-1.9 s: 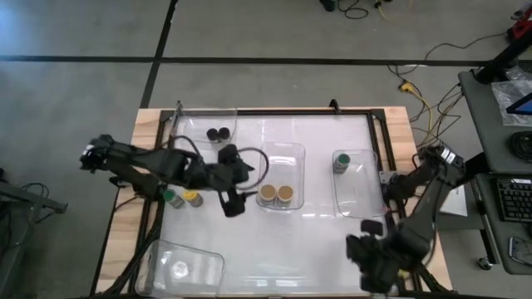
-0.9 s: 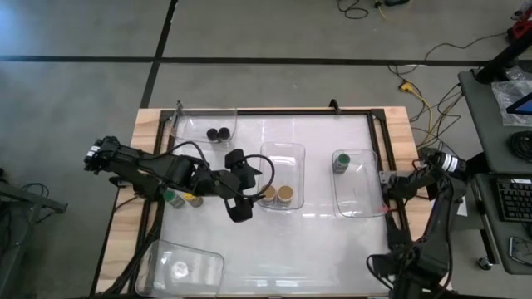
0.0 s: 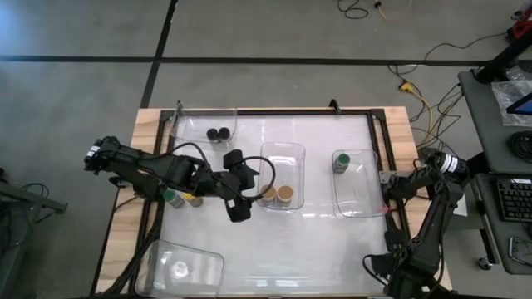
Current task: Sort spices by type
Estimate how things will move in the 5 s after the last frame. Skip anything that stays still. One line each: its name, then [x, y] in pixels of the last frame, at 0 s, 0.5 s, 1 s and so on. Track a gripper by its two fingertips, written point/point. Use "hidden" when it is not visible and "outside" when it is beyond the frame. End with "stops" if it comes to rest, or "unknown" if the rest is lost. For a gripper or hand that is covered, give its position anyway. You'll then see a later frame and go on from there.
robot's left gripper: [260, 175]/[262, 196] [259, 177]/[262, 198] [258, 181]/[260, 202] [250, 187]/[252, 208] [247, 186]/[249, 207] [247, 185]/[249, 206] [247, 185]/[249, 206] [247, 185]/[249, 206] [268, 207]/[265, 229] [285, 226]/[280, 248] [296, 226]/[291, 247]
robot's right gripper: [403, 278]/[398, 259] [399, 280]/[396, 266] [352, 272]/[351, 257] [320, 259]/[322, 245] [310, 240]/[312, 227] [301, 239]/[303, 227] [295, 242]/[298, 226] [292, 247]/[296, 227] [298, 243]/[305, 221] [306, 243]/[315, 221] [306, 238]/[317, 217]

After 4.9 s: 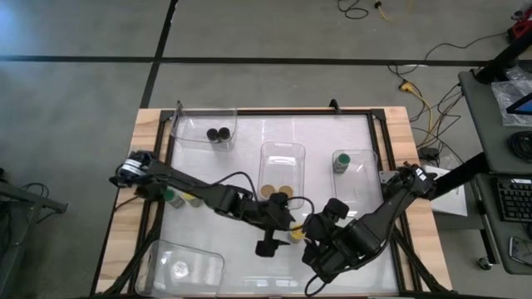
yellow-lidded spice jar: [296, 234] [296, 234] [296, 234] [295, 234] [294, 233] [290, 231] [267, 234] [230, 259] [207, 276] [196, 286] [201, 290]
robot's left gripper: [295, 224]/[289, 246] [299, 225]/[294, 247] [303, 222]/[297, 243] [303, 223]/[297, 244] [302, 226]/[299, 241] [297, 223]/[293, 237] [274, 225]/[270, 240] [235, 249]/[231, 266] [209, 273]/[205, 290] [200, 281]/[196, 297] [205, 285]/outside
robot's right gripper: [306, 239]/[316, 217] [309, 241]/[320, 219] [309, 241]/[321, 219] [309, 240]/[321, 219] [309, 240]/[321, 219] [311, 241]/[322, 220] [312, 237]/[322, 216] [311, 233]/[319, 210] [318, 249]/[327, 226] [312, 262]/[324, 241] [304, 255]/[316, 236]

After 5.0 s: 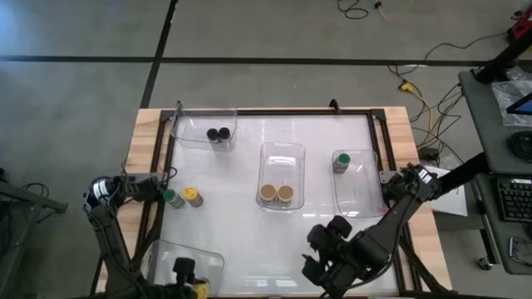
robot's left gripper: [205, 285]/outside [209, 285]/outside [210, 285]/outside [211, 282]/[208, 297] [211, 285]/outside [210, 286]/outside [208, 288]/outside [206, 290]/outside [207, 287]/outside [206, 283]/outside [204, 288]/outside

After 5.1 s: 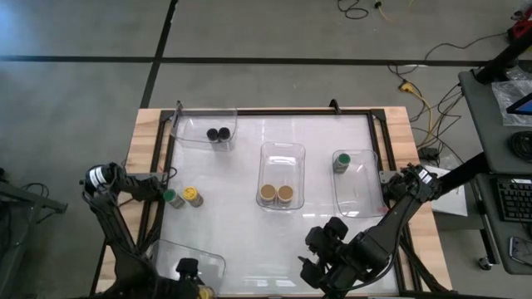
yellow-lidded spice jar: [205, 293] [203, 292] [203, 293] [205, 289] [208, 286] [209, 282] stops
robot's left gripper: [204, 288]/outside [204, 274]/outside [217, 250]/[214, 271] [222, 240]/[221, 257] [223, 235]/[222, 252] [215, 225]/[217, 241] [215, 234]/[215, 251] [198, 249]/[197, 267] [201, 254]/[200, 271] [203, 258]/[201, 276] [203, 261]/[201, 278]

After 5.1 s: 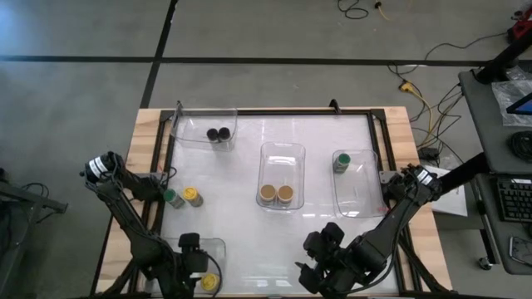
yellow-lidded spice jar: [193, 197] [193, 197] [193, 197] [193, 197] [193, 197] [193, 197] [193, 196] [193, 204] [192, 218] [191, 231] [187, 256]
robot's left gripper: [203, 261]/[201, 279] [196, 255]/[194, 272] [183, 207]/[184, 227] [188, 186]/[191, 204] [188, 185]/[190, 203] [187, 184]/[192, 200] [188, 186]/[195, 201] [193, 191]/[198, 202] [196, 194]/[200, 204] [194, 212]/[194, 224] [186, 252]/[184, 268]

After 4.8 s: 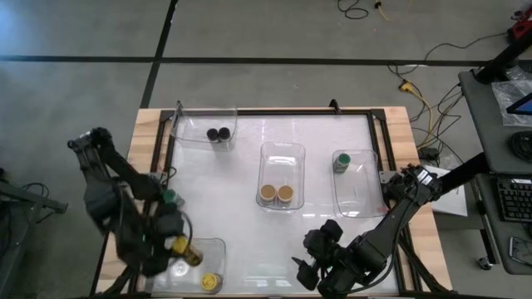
yellow-lidded spice jar: [186, 251] [188, 262] [190, 274] [192, 279] stops
robot's left gripper: [186, 241]/[184, 256] [187, 257]/[187, 273] [190, 266]/[190, 281] [194, 271]/[194, 286] [195, 272]/[195, 287] [195, 272]/[195, 286] [196, 274]/[196, 289] [196, 273]/[196, 291] [195, 271]/[195, 294] [190, 273]/[187, 297] [186, 230]/[187, 254]

